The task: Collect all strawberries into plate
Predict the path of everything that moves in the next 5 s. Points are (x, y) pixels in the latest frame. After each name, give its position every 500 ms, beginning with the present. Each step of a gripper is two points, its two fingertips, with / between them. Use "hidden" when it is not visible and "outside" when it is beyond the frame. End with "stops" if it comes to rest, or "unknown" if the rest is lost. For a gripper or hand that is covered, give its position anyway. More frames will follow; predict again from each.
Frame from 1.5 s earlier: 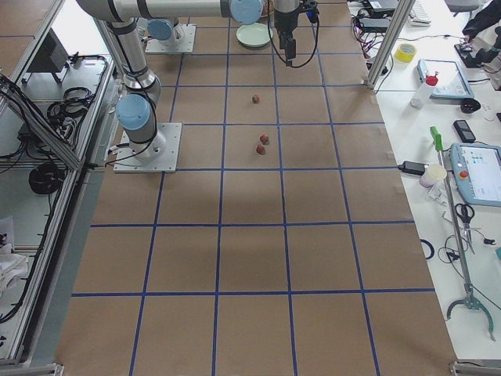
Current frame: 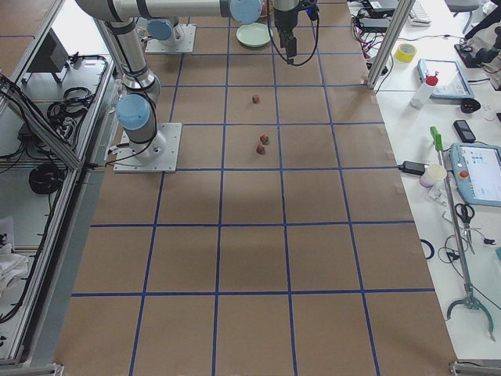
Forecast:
red strawberry: (255, 99) (255, 99) (255, 99) (255, 99) (255, 99) (255, 99) (255, 99) (254, 91) (252, 78) (250, 68) (250, 68)
robot's right gripper: (284, 48)/(290, 63) (283, 48)/(290, 63) (284, 48)/(291, 63) (273, 54)/(279, 68) (261, 78)/(265, 91) (253, 90)/(257, 103) (254, 95)/(258, 104) (259, 94)/(260, 98) (255, 73)/(256, 77) (251, 66)/(251, 71) (254, 60)/(254, 68)

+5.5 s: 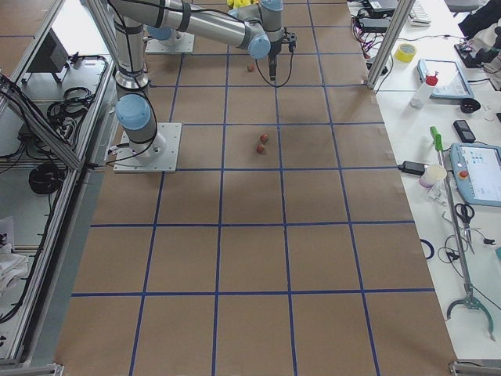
red strawberry: (264, 139) (264, 139) (264, 139) (264, 139) (266, 136) (270, 131) (273, 127) (268, 94) (262, 73) (258, 74) (255, 74)
robot's right gripper: (270, 63)/(270, 76) (276, 99)/(277, 113) (270, 122)/(267, 135) (268, 126)/(262, 139) (267, 128)/(261, 140) (264, 134)/(262, 139) (270, 130)/(268, 135) (273, 89)/(274, 94) (255, 66)/(256, 71) (251, 71)/(252, 75) (256, 60)/(260, 70)

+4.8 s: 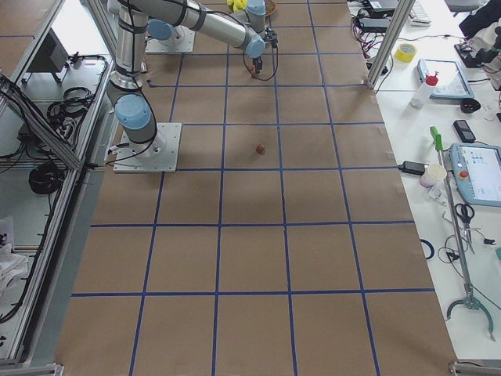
red strawberry: (261, 149) (261, 149) (261, 149) (261, 149) (261, 149) (261, 149) (262, 148) (259, 120) (256, 90) (254, 74) (253, 74)
robot's right gripper: (253, 66)/(255, 73) (265, 66)/(270, 80) (271, 110)/(275, 126) (263, 132)/(267, 147) (260, 138)/(264, 153) (258, 141)/(261, 155) (261, 146)/(262, 152) (267, 114)/(267, 119) (259, 73)/(259, 78) (254, 74)/(253, 79) (253, 76)/(252, 80)

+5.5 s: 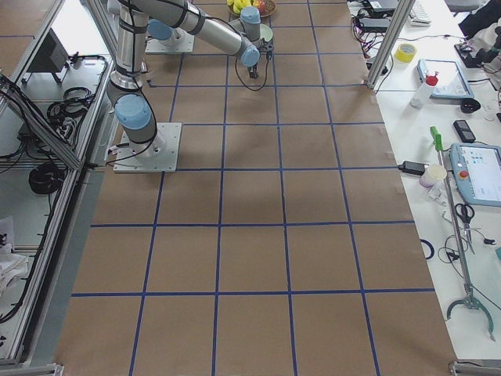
red strawberry: (250, 68) (250, 68) (250, 68) (250, 68) (250, 68) (250, 68) (250, 68) (250, 68) (251, 67) (254, 63) (257, 58)
red strawberry: (253, 74) (257, 76) (261, 78) stops
robot's left gripper: outside outside outside outside outside/(257, 3) (252, 19)/(257, 29) (247, 41)/(251, 51) (246, 56)/(250, 65) (245, 63)/(248, 71) (247, 66)/(248, 69) (255, 55)/(256, 58)
robot's right gripper: (254, 73)/(253, 77) (254, 63)/(253, 75) (260, 57)/(259, 71) (277, 60)/(279, 75) (291, 42)/(295, 58) (279, 33)/(283, 49) (278, 35)/(283, 51) (281, 35)/(285, 50) stops

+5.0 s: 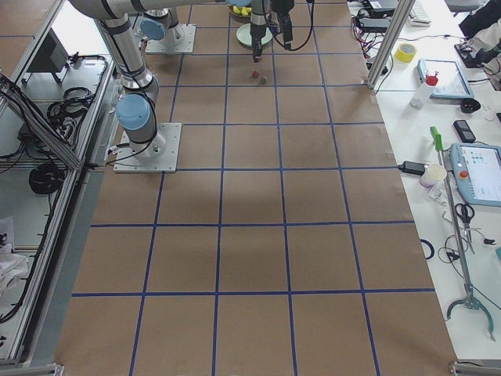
red strawberry: (257, 60) (257, 45) (257, 31) (260, 27) (263, 29) hidden hidden hidden hidden hidden hidden
red strawberry: (255, 74) (255, 74) (255, 74) (255, 74) (255, 74) (255, 74) (255, 74) (255, 74) (255, 74) (256, 73) (260, 62)
robot's left gripper: (254, 57)/(255, 60) (258, 32)/(259, 35) (253, 21)/(254, 24) (251, 22)/(252, 26) (255, 17)/(257, 27) (261, 26)/(263, 35) (261, 45)/(263, 54) (260, 60)/(260, 68) (257, 67)/(257, 74) (256, 71)/(256, 74) (261, 54)/(261, 57)

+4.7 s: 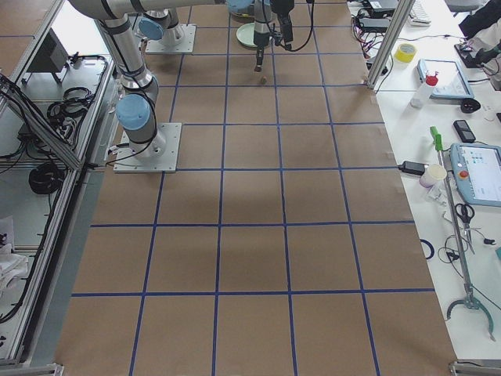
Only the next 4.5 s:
red strawberry: (258, 70) (261, 57) (258, 30) (253, 26) (248, 29) (249, 30) stops
robot's left gripper: (257, 69)/(257, 71) (263, 40)/(264, 43) (258, 22)/(259, 26) (251, 25)/(252, 29) (252, 24)/(253, 31) (263, 19)/(266, 29) (270, 35)/(274, 44) (268, 59)/(271, 67) (264, 70)/(266, 78) (262, 75)/(264, 82)

